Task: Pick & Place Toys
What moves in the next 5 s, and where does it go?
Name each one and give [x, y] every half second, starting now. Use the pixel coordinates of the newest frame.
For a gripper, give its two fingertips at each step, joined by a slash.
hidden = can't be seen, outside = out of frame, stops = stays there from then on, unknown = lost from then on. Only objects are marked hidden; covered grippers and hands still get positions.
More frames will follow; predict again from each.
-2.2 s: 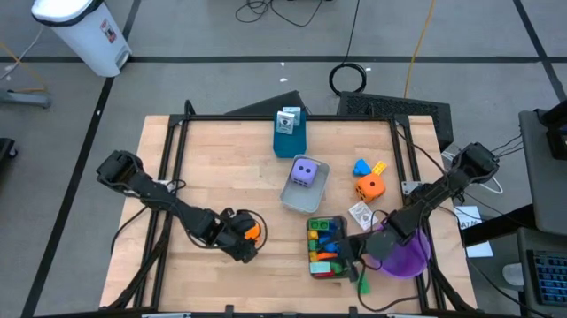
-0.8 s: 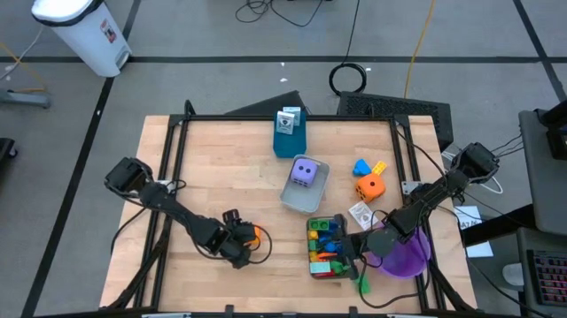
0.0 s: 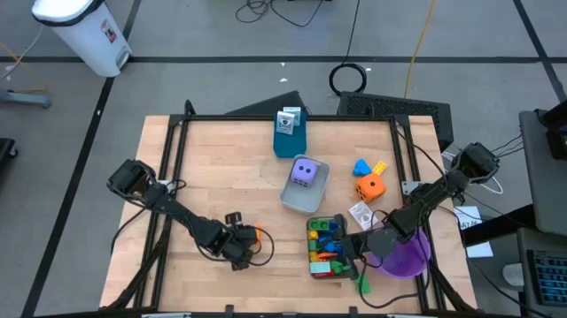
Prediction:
orange toy block: [252, 234] [253, 234] [265, 235] [284, 239] [291, 240] [298, 241] [301, 242] [302, 240] [311, 243] [327, 258] [325, 256]
robot's left gripper: [248, 235]/[250, 245] [249, 236]/[250, 244] [262, 237]/[263, 244] [284, 242]/[284, 250] [295, 249]/[293, 258] [298, 242]/[297, 251] [298, 241]/[297, 252] [299, 240]/[298, 252] [300, 233]/[298, 249] [299, 231]/[297, 247] [300, 226]/[300, 241]
robot's right gripper: [319, 258]/[316, 246] [319, 258]/[316, 246] [318, 258]/[316, 246] [315, 253]/[312, 241] [307, 242]/[304, 230] [302, 240]/[300, 229] [301, 235]/[300, 230] [300, 230]/[300, 230] [310, 230]/[310, 230] [327, 250]/[327, 250] [321, 253]/[321, 253]

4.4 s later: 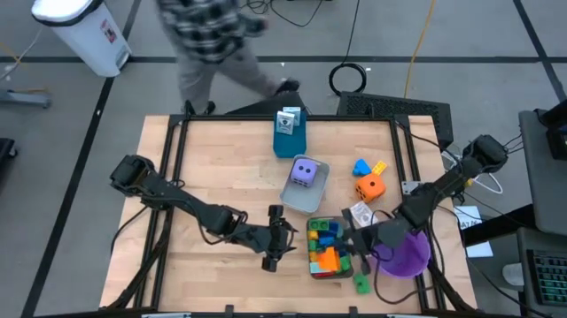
robot's left gripper: [299, 232]/[297, 247] [300, 227]/[299, 243] [300, 226]/[300, 242] [300, 226]/[300, 242] [300, 226]/[300, 242] [303, 203]/[305, 218] [316, 153]/[319, 167] [301, 133]/[304, 144] stops
robot's right gripper: [326, 248]/[326, 248] [321, 251]/[321, 251] [322, 256]/[320, 251] [323, 258]/[320, 249] [320, 259]/[317, 250] [311, 229]/[310, 220] [335, 165]/[338, 157] [360, 143]/[365, 138] [358, 147]/[364, 141] [362, 163]/[372, 153] [356, 171]/[367, 161]

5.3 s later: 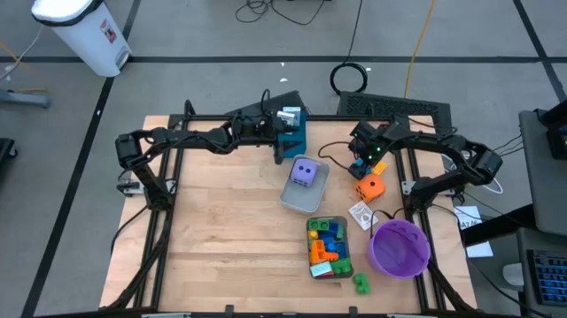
blue toy block: [361, 168] [361, 168] [360, 165] [353, 151] [343, 158] [335, 204] [336, 234] [340, 241] stops
robot's left gripper: [300, 130]/[302, 142] [300, 131]/[303, 143] [300, 131]/[302, 143] [300, 131]/[302, 143] [300, 132]/[302, 143] [300, 135]/[303, 145] [310, 163]/[310, 175] [313, 180]/[312, 193] [313, 179]/[312, 192] [311, 164]/[311, 177] [306, 140]/[308, 153]
robot's right gripper: [353, 174]/[364, 163] [353, 177]/[364, 166] [355, 170]/[364, 161] [350, 163]/[358, 154] [335, 155]/[340, 143] [331, 220]/[330, 203] [335, 251]/[332, 234] [336, 251]/[332, 232] [354, 218]/[350, 200] [355, 197]/[354, 178] [355, 190]/[354, 171]

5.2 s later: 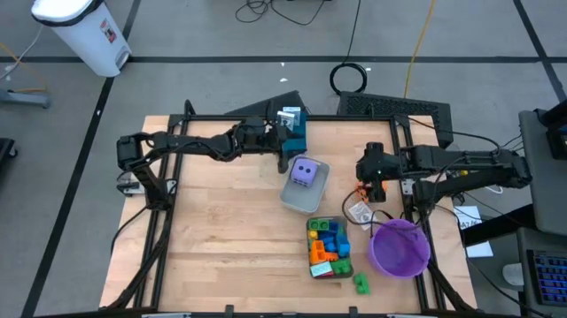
robot's right gripper: [358, 185]/[357, 164] [369, 192]/[366, 169] [373, 192]/[366, 169] [375, 192]/[366, 170] [381, 198]/[371, 177] [380, 197]/[370, 177] [379, 198]/[370, 178] [380, 196]/[371, 176] [381, 199]/[371, 181] [378, 196]/[371, 179] [369, 187]/[365, 171]

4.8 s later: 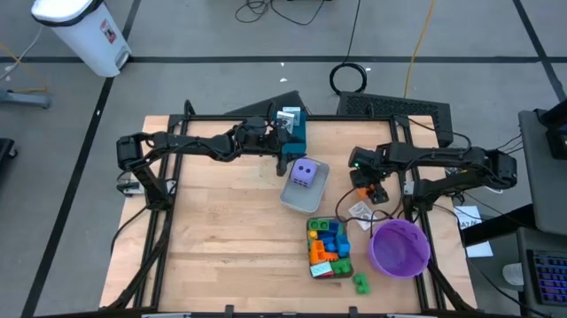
large orange die: [368, 185] [360, 178] [356, 176] [351, 172] [340, 164] [327, 172] [315, 183] [302, 194] stops
robot's right gripper: [374, 192]/[369, 176] [367, 182]/[363, 167] [368, 179]/[366, 169] [366, 174]/[364, 167] [354, 165]/[353, 158] [324, 181]/[323, 174] [314, 193]/[313, 185] [315, 196]/[313, 188] [315, 197]/[311, 186] [331, 179]/[329, 167] [366, 172]/[364, 160]

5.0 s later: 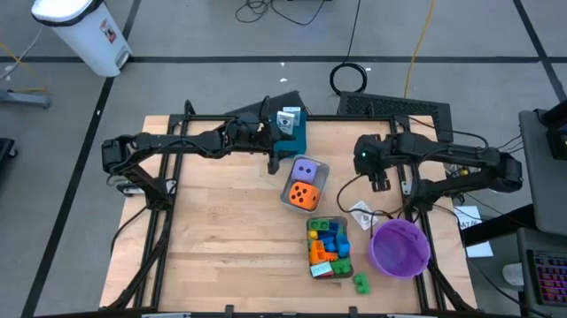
yellow toy block: hidden hidden hidden hidden hidden hidden hidden [338, 218] [334, 231] [331, 232] [329, 234]
robot's left gripper: [296, 139]/[298, 152] [296, 139]/[298, 152] [296, 140]/[297, 153] [296, 142]/[297, 154] [297, 144]/[298, 157] [297, 144]/[298, 157] [297, 144]/[298, 157] [297, 144]/[298, 157] [297, 146]/[298, 159] [299, 152]/[300, 165] [303, 185]/[301, 198]
robot's right gripper: [366, 172]/[364, 160] [380, 179]/[376, 169] [381, 176]/[376, 167] [382, 175]/[377, 165] [380, 175]/[376, 167] [374, 169]/[370, 163] [346, 188]/[344, 180] [334, 226]/[331, 217] [331, 236]/[329, 228] [336, 239]/[330, 224] [339, 253]/[330, 238]

